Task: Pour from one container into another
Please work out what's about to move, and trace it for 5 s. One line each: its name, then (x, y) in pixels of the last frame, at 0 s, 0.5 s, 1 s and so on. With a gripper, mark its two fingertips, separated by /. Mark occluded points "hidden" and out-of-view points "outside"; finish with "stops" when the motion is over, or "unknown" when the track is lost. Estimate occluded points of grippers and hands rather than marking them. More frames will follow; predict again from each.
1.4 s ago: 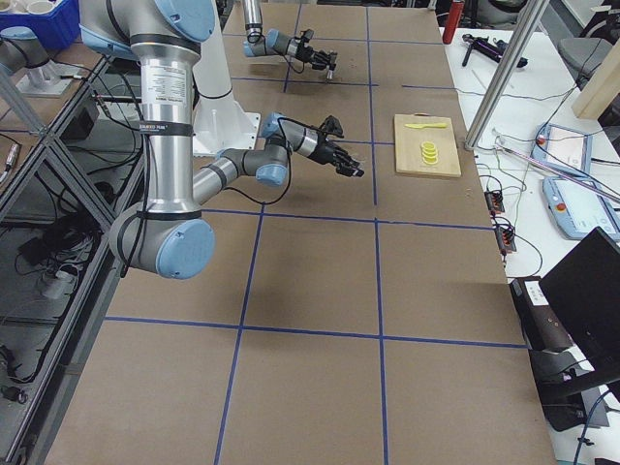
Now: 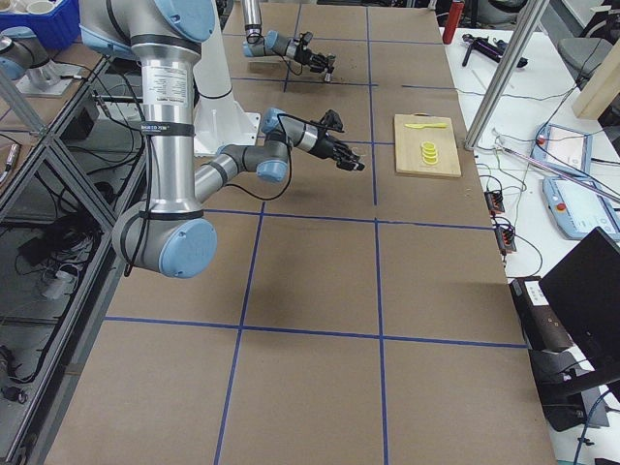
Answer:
clear glass cup: (357, 158) (357, 156) (357, 154) (357, 156) (357, 159) (357, 161) (349, 174) (339, 188) (332, 199) (326, 209) (319, 219)
robot's left gripper: (334, 70)/(332, 72) (333, 70)/(332, 73) (334, 69)/(331, 74) (332, 66)/(327, 74) (322, 63)/(313, 70) (314, 51)/(303, 59) (325, 33)/(314, 44) (342, 22)/(332, 32) (347, 24)/(339, 30) stops
robot's right gripper: (360, 160)/(363, 168) (360, 159)/(363, 167) (360, 157)/(363, 166) (360, 155)/(364, 163) (360, 155)/(364, 163) (361, 161)/(364, 170) (358, 181)/(359, 190) (346, 190)/(347, 200) (334, 202)/(334, 212) (326, 212)/(326, 223) (325, 219)/(324, 229)

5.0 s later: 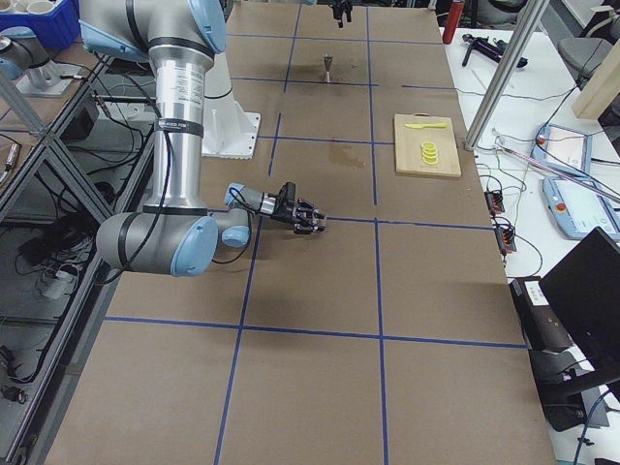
robot's left gripper: (349, 23)/(341, 28) (351, 22)/(343, 28) (351, 22)/(343, 28) (351, 22)/(343, 28) (351, 22)/(343, 28) (352, 21)/(345, 28) (351, 22)/(344, 29) (355, 18)/(349, 26) outside outside outside
robot's right gripper: (325, 219)/(324, 229) (323, 218)/(323, 230) (320, 212)/(320, 231) (313, 208)/(313, 229) (296, 210)/(297, 231) (297, 217)/(297, 240) (312, 238)/(313, 263) (334, 258)/(340, 286) (335, 268)/(341, 298) (335, 269)/(339, 300) (333, 268)/(335, 300)

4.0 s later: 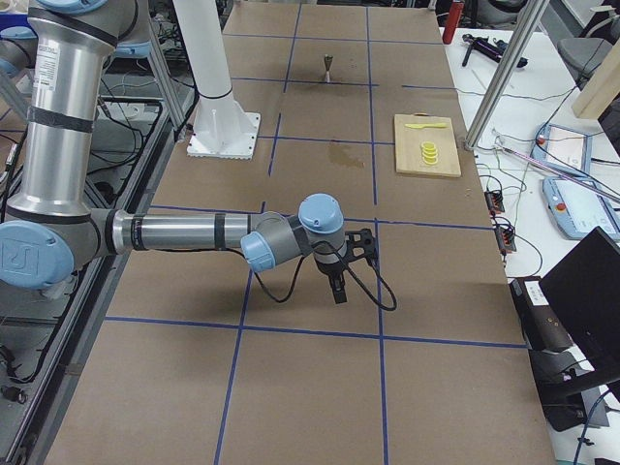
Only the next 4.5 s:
robot's left gripper: outside outside outside outside/(338, 7) outside/(344, 6) outside/(343, 2) outside/(343, 2) outside/(344, 0) stops
robot's right gripper: (335, 268)/(341, 299) (334, 269)/(338, 300) (333, 268)/(335, 300) (340, 264)/(342, 295) (337, 259)/(337, 290) (333, 260)/(332, 291) (331, 264)/(329, 295) (332, 269)/(331, 300) (326, 279)/(328, 310) (317, 285)/(319, 316)

